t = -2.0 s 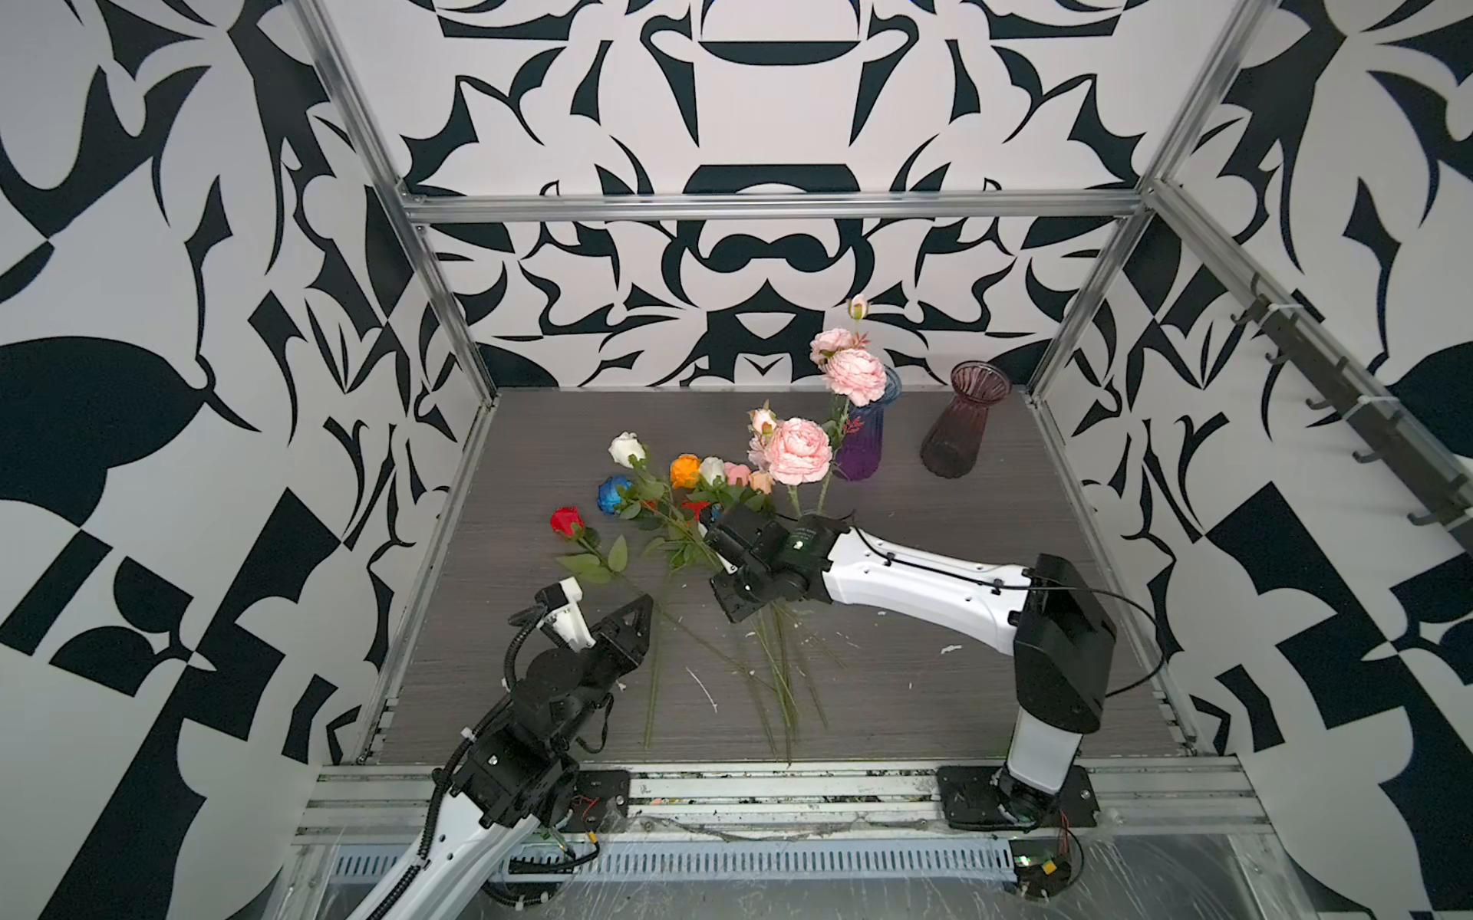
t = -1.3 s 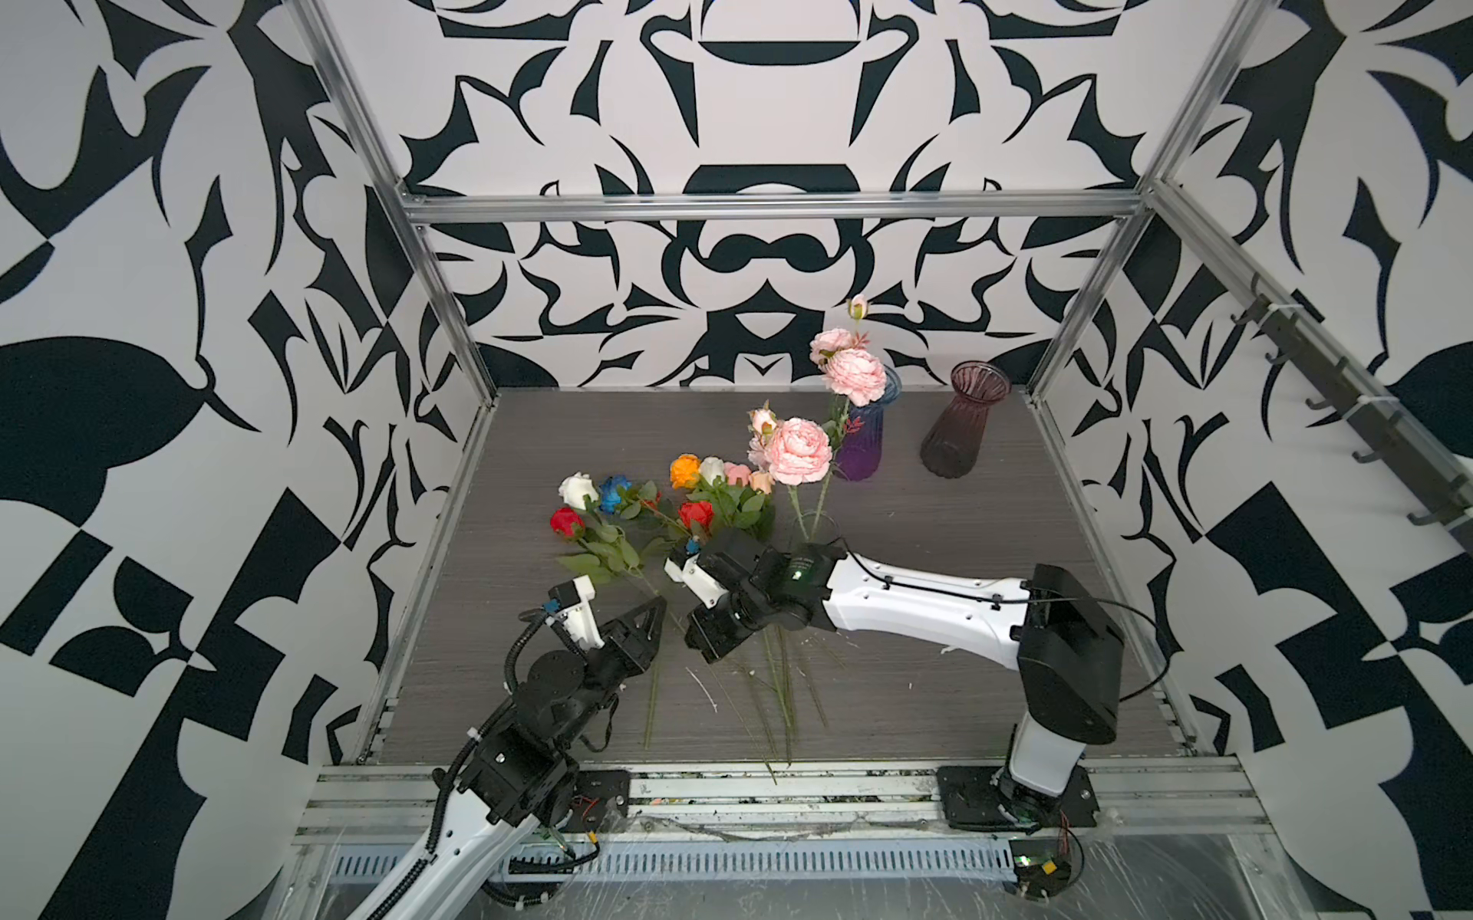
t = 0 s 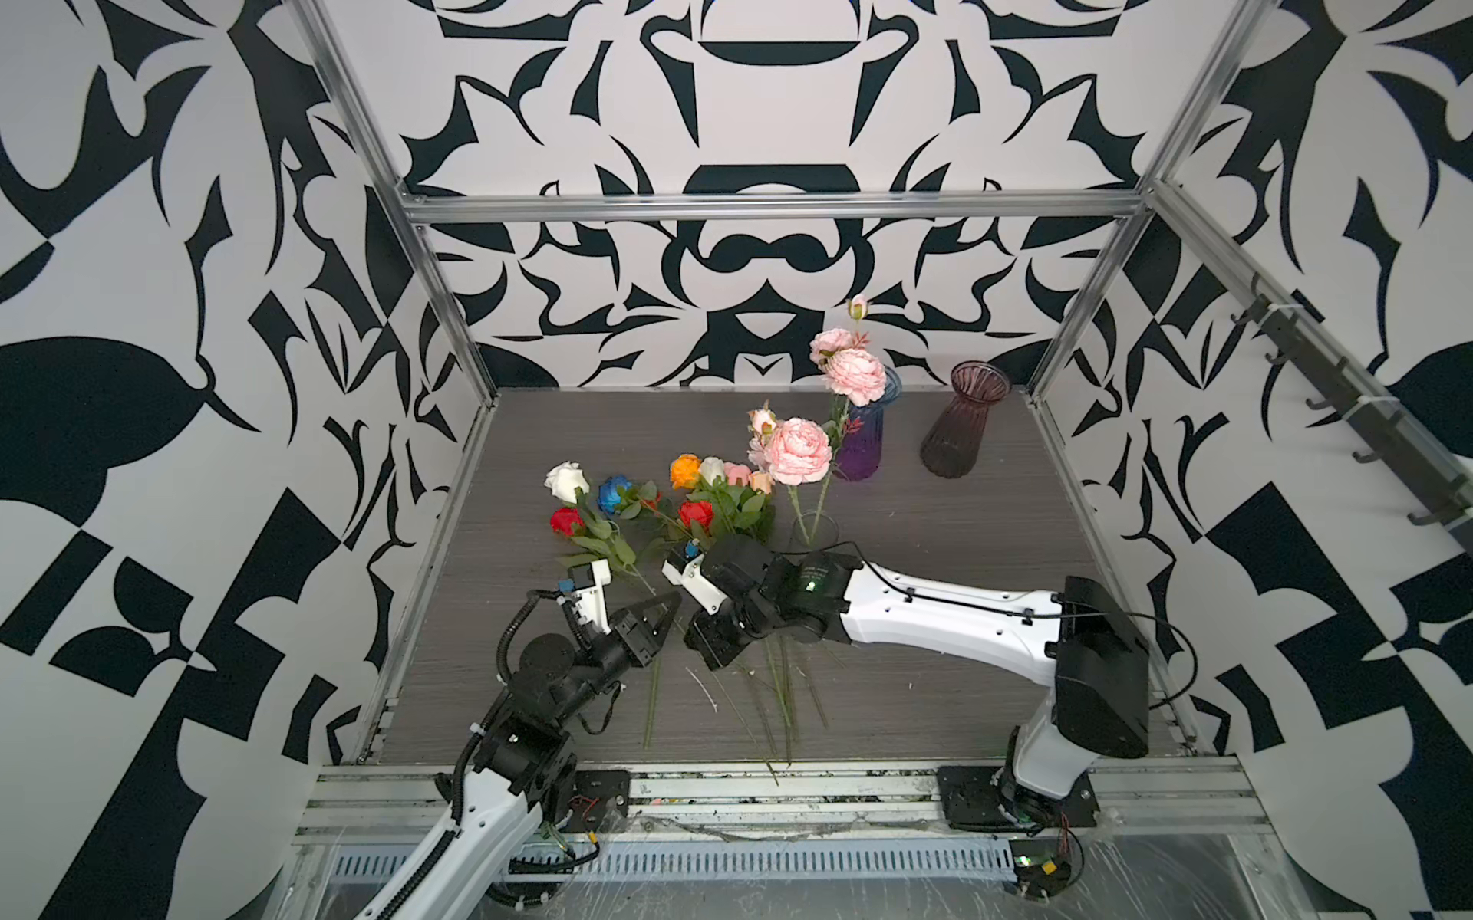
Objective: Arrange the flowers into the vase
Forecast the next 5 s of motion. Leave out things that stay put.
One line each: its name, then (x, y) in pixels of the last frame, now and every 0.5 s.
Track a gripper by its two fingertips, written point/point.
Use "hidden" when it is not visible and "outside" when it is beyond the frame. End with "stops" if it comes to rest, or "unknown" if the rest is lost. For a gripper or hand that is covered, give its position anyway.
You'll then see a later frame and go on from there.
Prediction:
white rose: (631, 547) (639, 549) (640, 549) (621, 500) (620, 331) (796, 373) (860, 389) (904, 414) stops
robot's left gripper: (677, 598)/(681, 597) (679, 598)/(680, 598) (679, 597)/(679, 596) (663, 566)/(665, 566) (727, 394)/(729, 396) (838, 426)/(840, 429) (858, 434)/(860, 437) (890, 448)/(891, 451) (892, 434)/(893, 437) (884, 431)/(886, 434) (879, 436)/(881, 440)
robot's right gripper: (688, 640)/(690, 638) (698, 646)/(700, 644) (722, 632)/(745, 608) (898, 606)/(927, 593) (898, 618)/(932, 605) stops

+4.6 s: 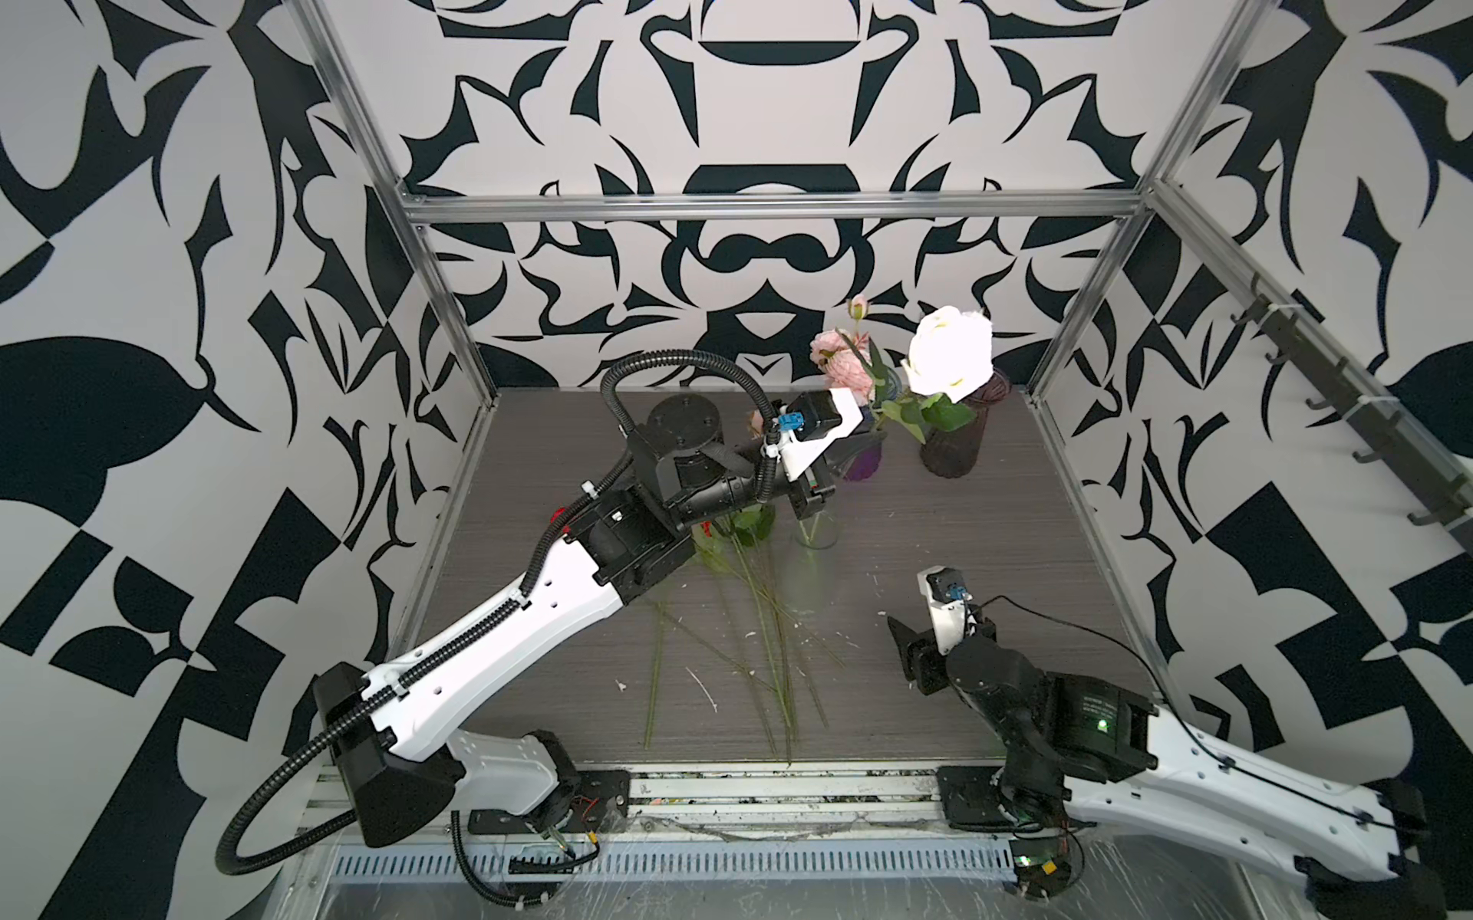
white rose: (911, 407) (910, 419) (902, 442) (845, 497) (845, 473) (869, 452) (842, 460) (877, 435) (853, 454) (833, 465) (848, 469)
robot's left gripper: (882, 429)/(884, 433) (878, 442)/(880, 445) (865, 475)/(867, 478) (830, 445)/(862, 491) (809, 414)/(846, 451) (864, 406)/(904, 447) (815, 389)/(872, 446) (848, 357)/(903, 415) (833, 410)/(875, 457) (812, 414)/(855, 466) (783, 447)/(823, 489)
robot's right gripper: (887, 622)/(929, 604) (887, 622)/(929, 604) (887, 621)/(929, 604) (887, 621)/(929, 604) (887, 622)/(928, 604) (893, 619)/(933, 603) (890, 622)/(931, 605) (887, 623)/(934, 604) (872, 579)/(929, 550) (865, 435)/(914, 418) (883, 462)/(931, 445)

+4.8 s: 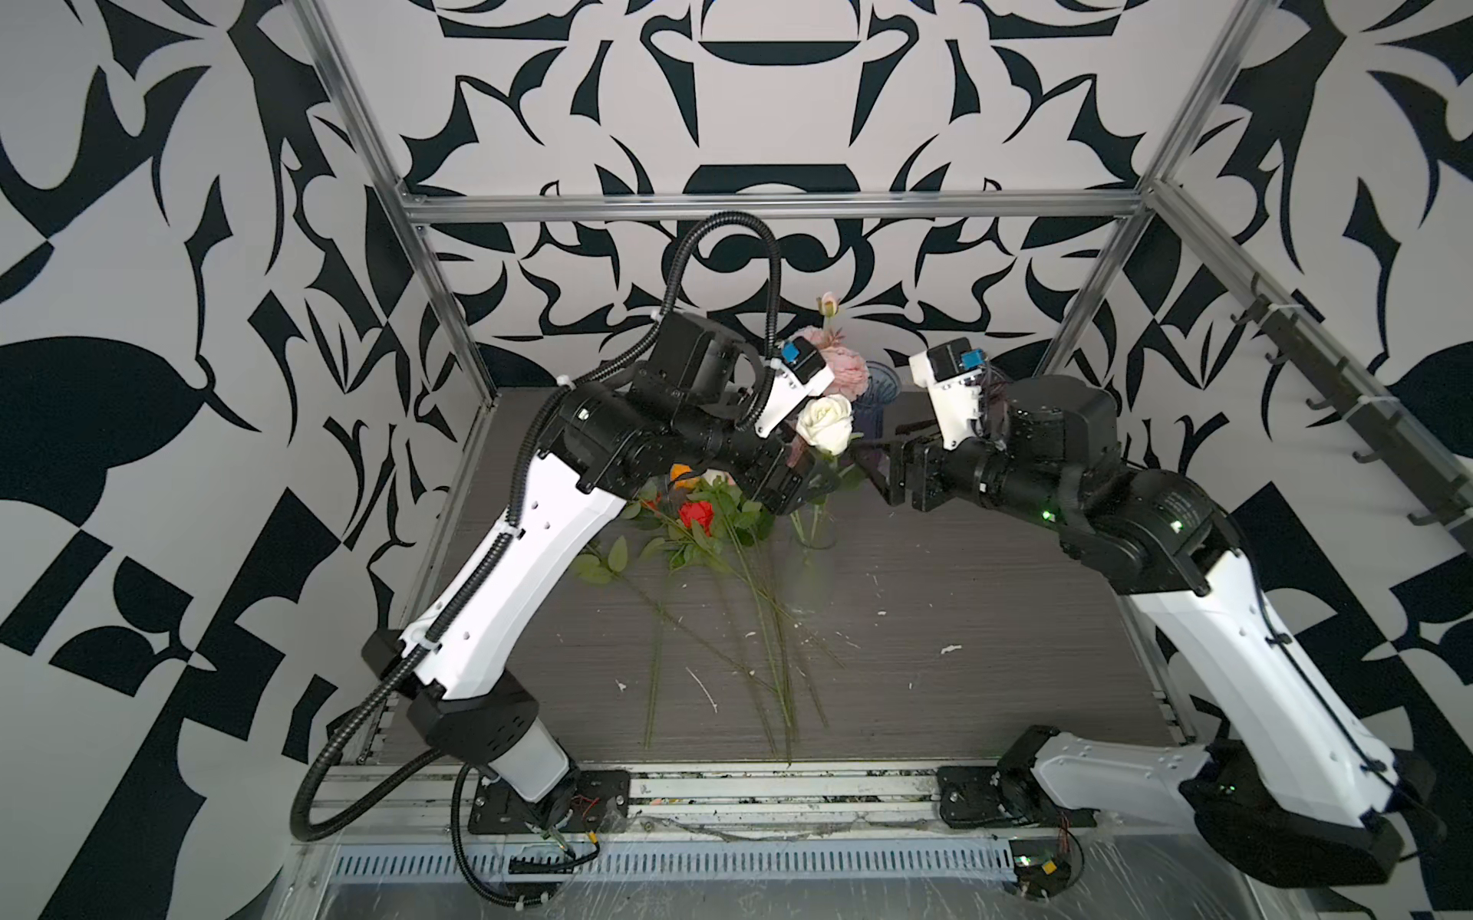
white rose: (822, 472) (888, 465) (907, 462) (909, 462) (909, 462) (909, 462) (910, 459) (914, 440) (918, 422) (912, 404) (870, 388)
clear glass vase: (808, 561) (808, 561) (808, 561) (808, 561) (808, 561) (808, 561) (808, 557) (811, 537) (813, 517) (808, 496) (773, 472)
robot's left gripper: (794, 437)/(836, 484) (832, 418)/(855, 440) (727, 513)/(752, 540) (698, 605)/(724, 614) (750, 563)/(786, 610) (784, 535)/(813, 596) (795, 513)/(823, 568) (804, 521)/(826, 561) (814, 513)/(831, 549) (809, 450)/(827, 481) (755, 432)/(776, 461)
robot's right gripper: (852, 449)/(897, 431) (940, 512)/(991, 497) (901, 583)/(941, 569) (862, 618)/(897, 621) (868, 629)/(906, 639) stops

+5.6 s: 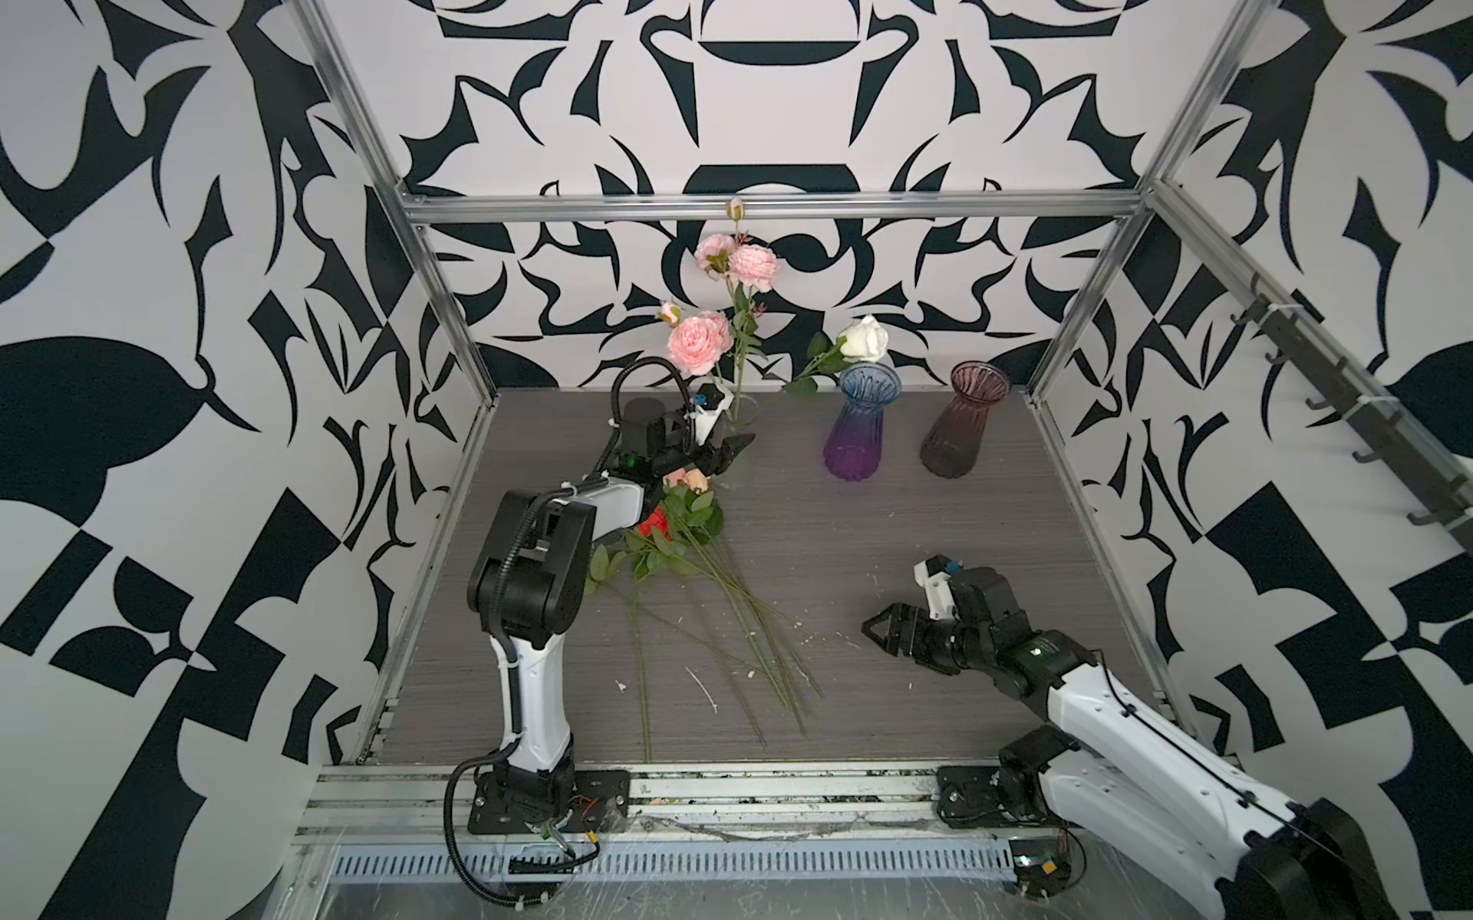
white rose: (819, 368) (812, 345) (796, 333) (759, 318) (735, 303) (725, 293) stops
clear glass vase: (732, 442) (729, 418) (716, 406) (691, 402) (674, 406) stops
robot's left gripper: (729, 408)/(752, 434) (718, 381)/(743, 404) (706, 377)/(733, 398) (672, 372)/(702, 388) (656, 374)/(686, 387) (651, 386)/(689, 402) (650, 395)/(692, 415) (634, 402)/(682, 425) (722, 518)/(767, 565) (690, 572)/(736, 602) (675, 575)/(720, 599)
robot's right gripper: (864, 627)/(898, 641) (862, 628)/(896, 643) (861, 629)/(896, 644) (861, 629)/(896, 644) (861, 629)/(896, 644) (861, 629)/(896, 644) (861, 627)/(896, 642) (862, 625)/(896, 639) (864, 624)/(893, 637) (859, 547)/(893, 560) (888, 383)/(913, 400)

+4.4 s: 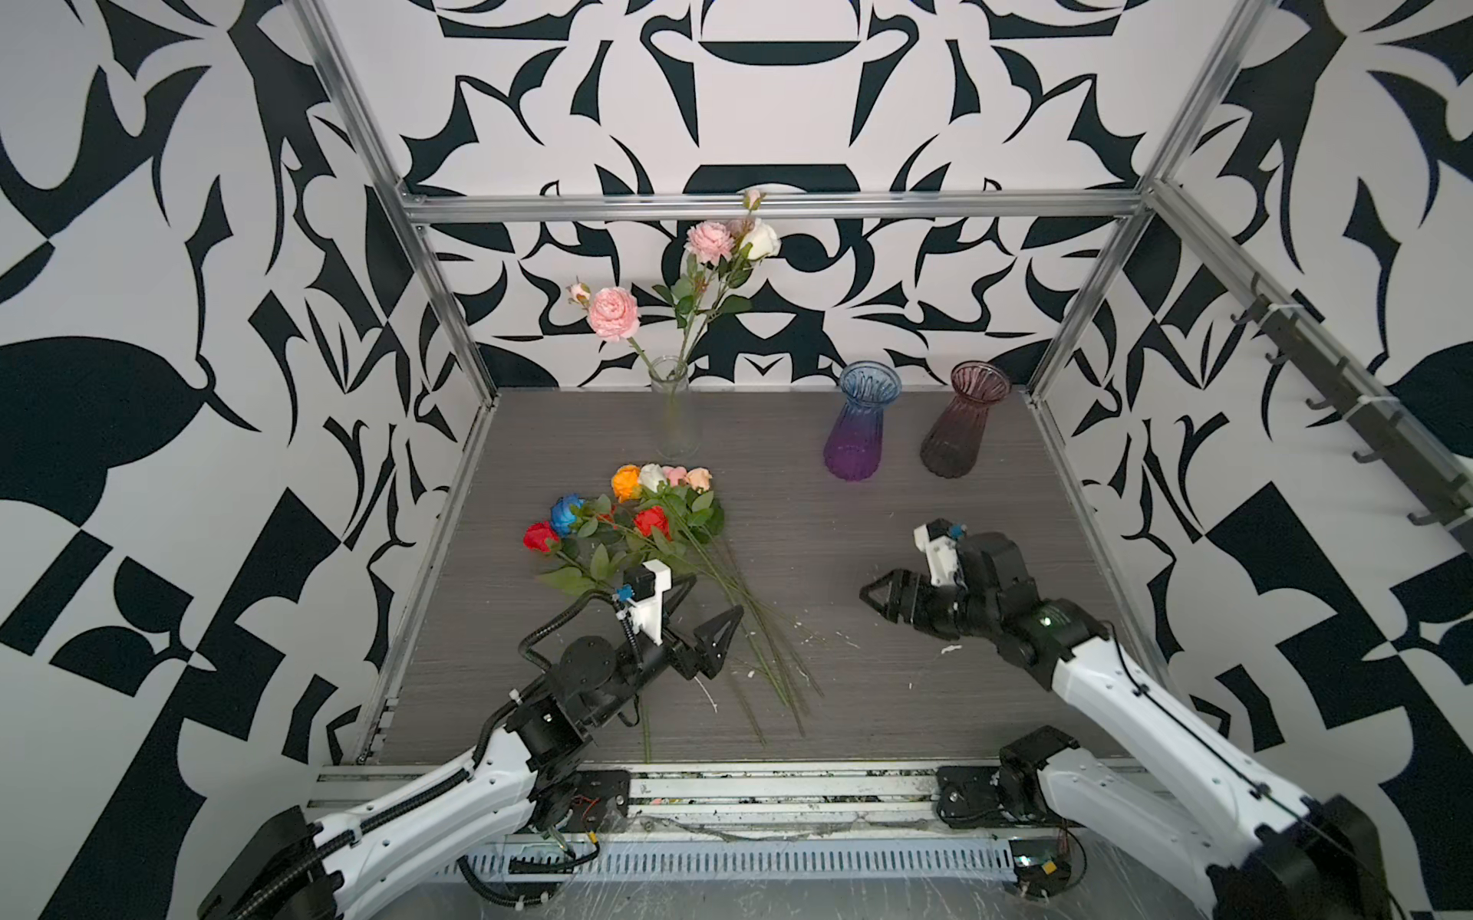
blue-purple glass vase: (858, 421) (858, 421) (858, 421) (857, 427) (862, 487) (842, 557) stops
robot's left gripper: (696, 577)/(741, 608) (673, 574)/(718, 598) (685, 577)/(730, 601) (683, 574)/(728, 599) (681, 573)/(725, 596) (674, 572)/(718, 594) (650, 586)/(700, 585) (607, 602)/(659, 572) (627, 588)/(675, 567) (663, 598)/(699, 572) (687, 588)/(703, 573)
robot's right gripper: (862, 591)/(896, 604) (885, 392)/(912, 410) (879, 374)/(900, 387) (886, 390)/(892, 394) (902, 446)/(906, 448) (880, 523)/(885, 525) (872, 491)/(899, 502) (833, 578)/(853, 559) (782, 688)/(797, 675) (779, 677)/(795, 665) (784, 670)/(799, 660)

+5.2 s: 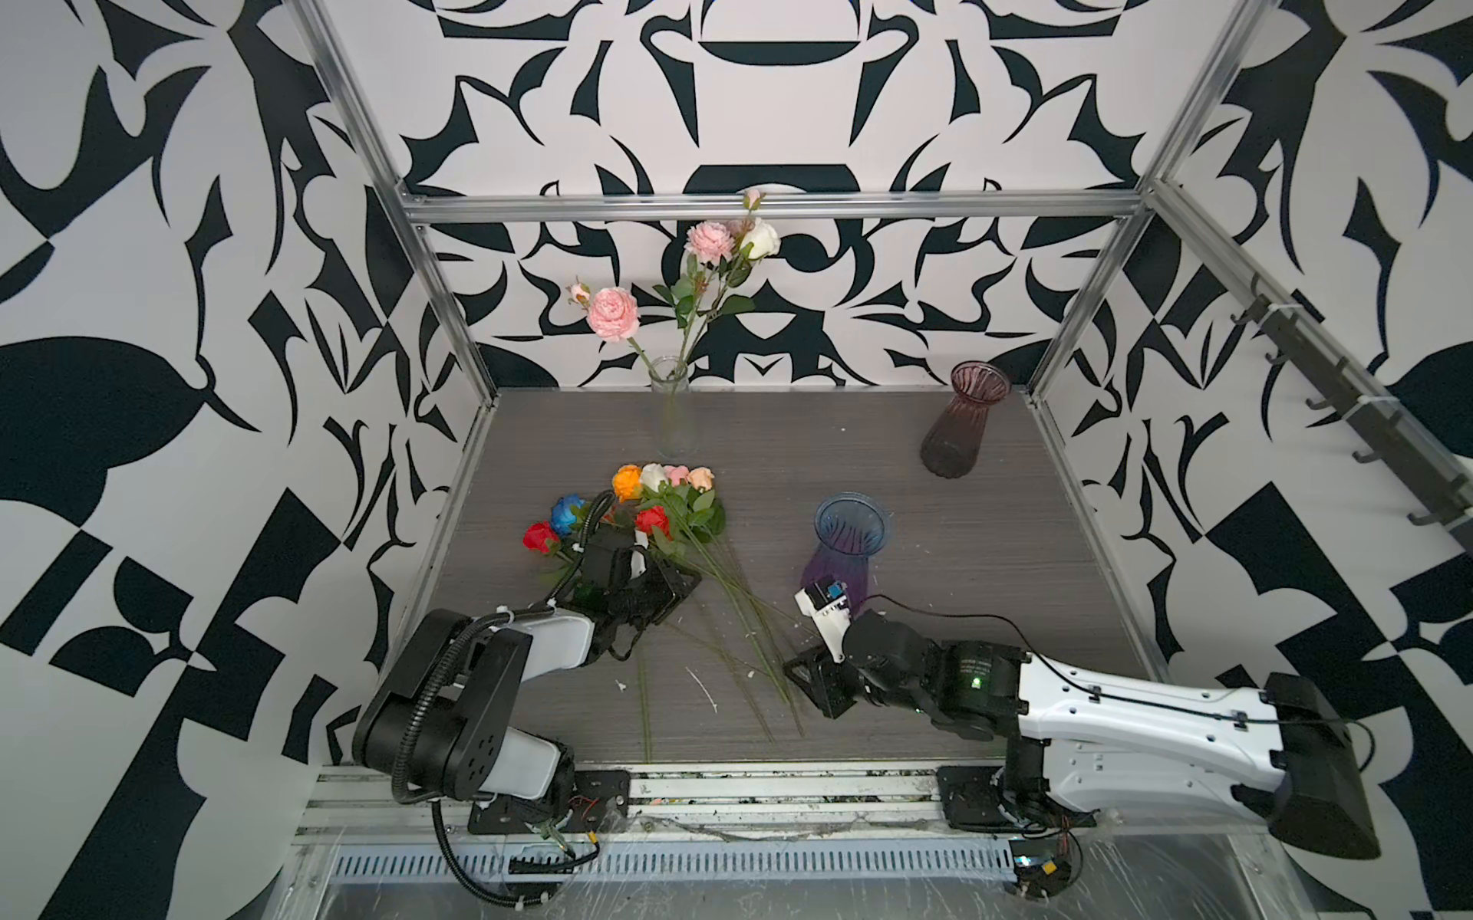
blue rose: (638, 577) (638, 577) (614, 544) (590, 510) (590, 513) (620, 553) (628, 564) (626, 568) (625, 552) (624, 511) (562, 462)
robot's left gripper: (686, 590)/(700, 576) (691, 590)/(698, 582) (685, 583)/(686, 582) (636, 516)/(638, 515) (624, 548)/(626, 547) (614, 574)/(665, 557) (648, 584)/(680, 566) (661, 584)/(687, 568) (660, 586)/(676, 574) (661, 550)/(662, 549) (624, 494)/(626, 493)

